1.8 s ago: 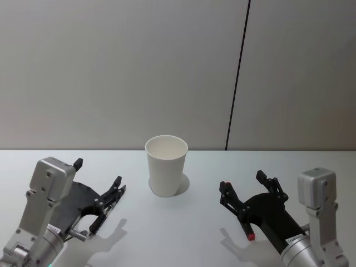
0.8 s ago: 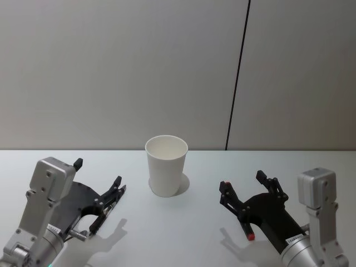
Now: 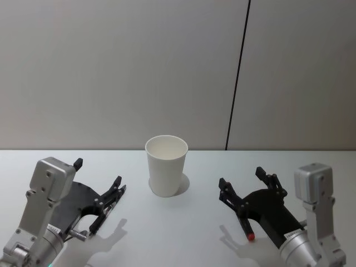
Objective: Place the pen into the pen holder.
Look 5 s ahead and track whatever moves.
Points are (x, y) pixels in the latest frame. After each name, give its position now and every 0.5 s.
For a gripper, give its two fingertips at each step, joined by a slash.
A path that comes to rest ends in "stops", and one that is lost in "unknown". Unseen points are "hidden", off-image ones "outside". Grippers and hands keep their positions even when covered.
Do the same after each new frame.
robot's right gripper: (223, 179)/(259, 168) (226, 160)/(263, 149) (227, 152)/(262, 141) (223, 167)/(256, 155) (225, 181)/(257, 171) (220, 190)/(252, 181) (216, 196)/(248, 188) (217, 195)/(242, 189) (224, 194)/(235, 192) stops

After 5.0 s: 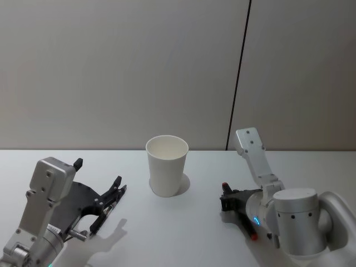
black marker with red ends: (240, 211) (240, 211) (240, 211) (230, 192) (225, 166) (222, 136) (218, 103) (208, 88) (192, 100) (180, 106) (174, 106)
robot's right gripper: (227, 194)/(234, 193) (227, 194)/(234, 193) (226, 194)/(233, 192) (218, 176)/(225, 174) (215, 146)/(222, 144) (214, 113)/(222, 112) (211, 78)/(219, 77) (207, 58)/(215, 57) (185, 79)/(192, 77) (169, 84)/(176, 82) (165, 85)/(172, 83)

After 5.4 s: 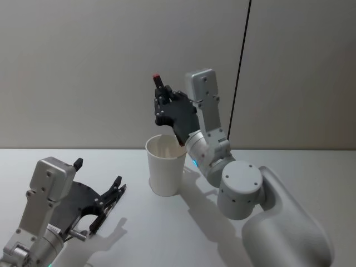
black marker with red ends: (169, 110) (169, 119) (168, 127) (165, 130) (164, 151) stops
robot's right gripper: (159, 90)/(166, 87) (156, 99)/(163, 96) (158, 108)/(165, 105) (155, 110)/(162, 108) (147, 112)/(166, 106) (144, 111)/(177, 101) (178, 96)/(211, 86) (208, 100)/(241, 89) (213, 113)/(246, 102) (219, 135)/(252, 124) (222, 157)/(257, 146)

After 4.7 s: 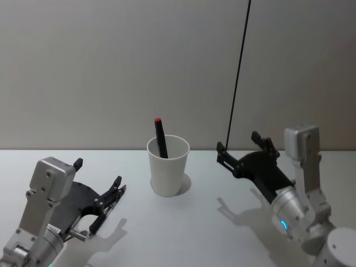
robot's left gripper: (80, 159)/(117, 177) (80, 159)/(117, 177) (85, 165)/(121, 183) (87, 187)/(121, 203) (85, 203)/(119, 218) (81, 206)/(115, 221) (78, 208)/(112, 222) (80, 209)/(113, 223) (80, 204)/(112, 220) (78, 189)/(110, 207) (81, 188)/(111, 207)
robot's right gripper: (220, 143)/(254, 132) (223, 166)/(258, 155) (223, 183)/(259, 171) stops

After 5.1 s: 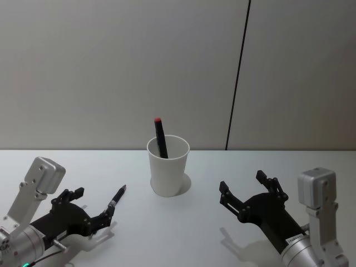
robot's left gripper: (82, 189)/(111, 208) (87, 194)/(115, 213) (90, 198)/(118, 217) (92, 202)/(119, 220) (95, 204)/(119, 220) (97, 205)/(117, 219) (98, 206)/(116, 218) (99, 207)/(114, 218) (100, 208)/(113, 217) (101, 209)/(111, 216) (102, 210)/(109, 215)

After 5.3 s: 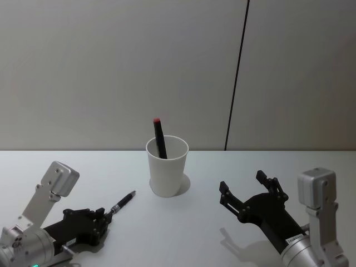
black ballpoint pen with silver tip: (112, 211) (112, 211) (112, 211) (112, 211) (110, 209) (102, 199) (94, 176) (99, 150) (120, 130) (129, 127) (137, 124)
robot's left gripper: (102, 211)/(108, 215) (103, 211)/(108, 215) (103, 211)/(108, 215) (103, 211)/(108, 215) (102, 211)/(108, 214) (92, 199)/(96, 203) (82, 176)/(86, 180) (84, 147)/(88, 152) (108, 128)/(112, 135) (121, 123)/(125, 130) (125, 122)/(129, 129)
robot's right gripper: (223, 183)/(260, 172) (223, 183)/(260, 172) (223, 183)/(260, 172) (223, 183)/(260, 172) (223, 183)/(260, 172) (223, 183)/(260, 172) (223, 183)/(260, 172) (223, 183)/(260, 172) (223, 183)/(259, 172) (217, 176)/(251, 167) (212, 162)/(242, 159)

